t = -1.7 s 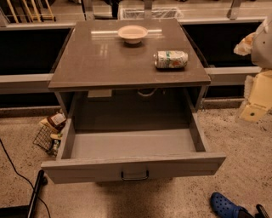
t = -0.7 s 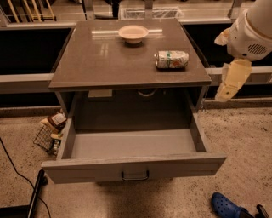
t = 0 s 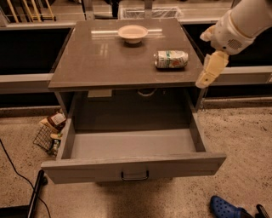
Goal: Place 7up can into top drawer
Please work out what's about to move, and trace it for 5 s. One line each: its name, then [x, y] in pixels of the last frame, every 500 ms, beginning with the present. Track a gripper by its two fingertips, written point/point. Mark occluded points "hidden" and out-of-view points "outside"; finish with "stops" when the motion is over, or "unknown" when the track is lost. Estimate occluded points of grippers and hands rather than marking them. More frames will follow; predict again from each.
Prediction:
robot gripper: [199, 86]/[201, 37] [190, 80]/[195, 38] [185, 78]/[192, 39] [183, 77]/[190, 39] [178, 75]/[187, 38] [173, 74]/[182, 39] [171, 75]/[180, 42] [170, 76]/[178, 44] [168, 75]/[175, 48] [167, 70]/[172, 52] [168, 70]/[171, 55]

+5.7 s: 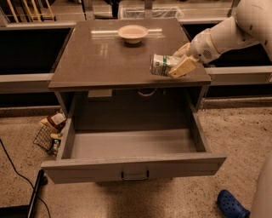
7up can: [169, 66] [170, 70] [167, 80] [164, 90] [159, 98] [155, 106] [153, 112] [149, 121] [146, 129] [145, 129] [146, 126]
robot gripper: [170, 74]/[172, 57] [170, 78]/[172, 61] [166, 89]/[169, 71] [163, 99]/[166, 80] [159, 107]/[163, 89] [155, 115]/[160, 97] [153, 120]/[158, 103] [148, 129]/[153, 113] [146, 135]/[150, 120] [145, 135]/[149, 121] [146, 132]/[150, 119]

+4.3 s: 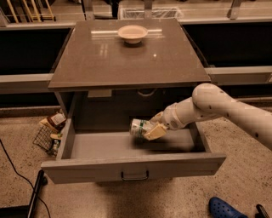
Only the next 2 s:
robot gripper: [145, 136]/[149, 121] [146, 133]/[150, 119] [145, 132]/[150, 119] [145, 132]/[150, 118] [144, 130]/[150, 116]

